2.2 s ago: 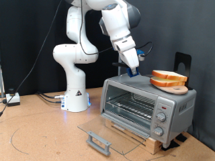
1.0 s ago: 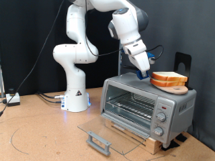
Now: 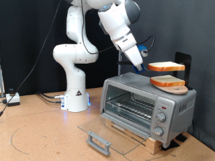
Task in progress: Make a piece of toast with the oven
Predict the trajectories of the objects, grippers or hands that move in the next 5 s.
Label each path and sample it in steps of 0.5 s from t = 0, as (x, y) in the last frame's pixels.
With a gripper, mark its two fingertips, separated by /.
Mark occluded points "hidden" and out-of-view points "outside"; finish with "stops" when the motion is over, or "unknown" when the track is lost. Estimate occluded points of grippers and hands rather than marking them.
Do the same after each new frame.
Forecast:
bread slice: (166, 66) (160, 66) (143, 66) (124, 64) (105, 62) (100, 71) (100, 90) (106, 103) (120, 106) (131, 103) (129, 103)
fork with blue grip block: (140, 68) (134, 67) (115, 66) (96, 64) (76, 60) (72, 68) (73, 86) (80, 99) (96, 103) (109, 99) (108, 96)
gripper: (140, 70)/(138, 67) (133, 69)/(132, 67) (115, 69)/(114, 66) (96, 66)/(96, 64) (75, 64)/(76, 61) (71, 72)/(72, 69) (69, 93)/(69, 89) (78, 105)/(78, 101) (96, 107)/(94, 104) (112, 102)/(108, 100) (110, 99)/(106, 97)

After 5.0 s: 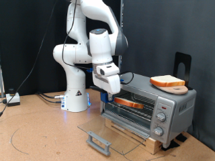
fork with blue grip block: (108, 96) (102, 98) (101, 98) (108, 96) (109, 96) (99, 96) (86, 96) (85, 93) (90, 79) (98, 74) (111, 71)
gripper: (110, 99)/(106, 97) (103, 101)/(99, 99) (102, 102)/(99, 99) (109, 99)/(105, 97) (111, 99)/(107, 97) (103, 99)/(99, 97) (87, 99)/(84, 96) (85, 97)/(83, 94) (89, 79)/(87, 78) (100, 75)/(97, 74) (113, 73)/(108, 71)

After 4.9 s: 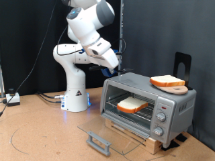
fork with blue grip block: (110, 71) (118, 70) (126, 67) (130, 71) (134, 74) stops
gripper: (111, 73)/(107, 71) (120, 71)/(115, 70) (129, 68)/(124, 67) (135, 73)/(130, 72) (138, 75)/(131, 73) (140, 64)/(131, 63) (134, 63)/(125, 62) (117, 68)/(110, 65) (102, 72)/(96, 69) (98, 76)/(94, 70) (93, 84)/(96, 71)

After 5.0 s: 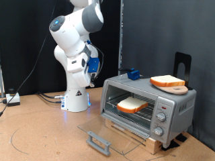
glass oven door: (112, 135) (112, 135) (112, 135) (112, 135) (112, 135) (112, 135) (112, 135) (112, 135) (112, 133) (112, 128) (113, 122)
gripper: (93, 84)/(96, 71) (92, 87)/(98, 72) (81, 95)/(89, 79) (75, 98)/(83, 81) (63, 106)/(72, 89) (65, 116)/(74, 98) (63, 129)/(73, 113) (66, 134)/(74, 117) (75, 136)/(82, 119) (91, 128)/(96, 111) (91, 111)/(92, 94)

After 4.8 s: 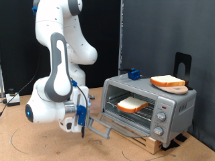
glass oven door: (112, 125) (115, 117) (121, 110) (125, 108) (129, 106) stops
gripper: (91, 117)/(94, 100) (93, 105)/(94, 88) (101, 97)/(101, 80) (110, 91)/(110, 74) (106, 87)/(108, 71) (95, 91)/(100, 75) (94, 96)/(99, 79) (97, 105)/(103, 87) (103, 108)/(108, 88) (105, 117)/(111, 97) (111, 127)/(115, 107)

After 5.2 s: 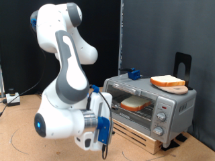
gripper: (113, 131)/(117, 111) (118, 141)/(122, 120) (122, 147)/(126, 126) (135, 149)/(139, 129) (143, 145)/(147, 126) (149, 143)/(152, 124) (152, 139)/(155, 125) (154, 133)/(155, 130) stops

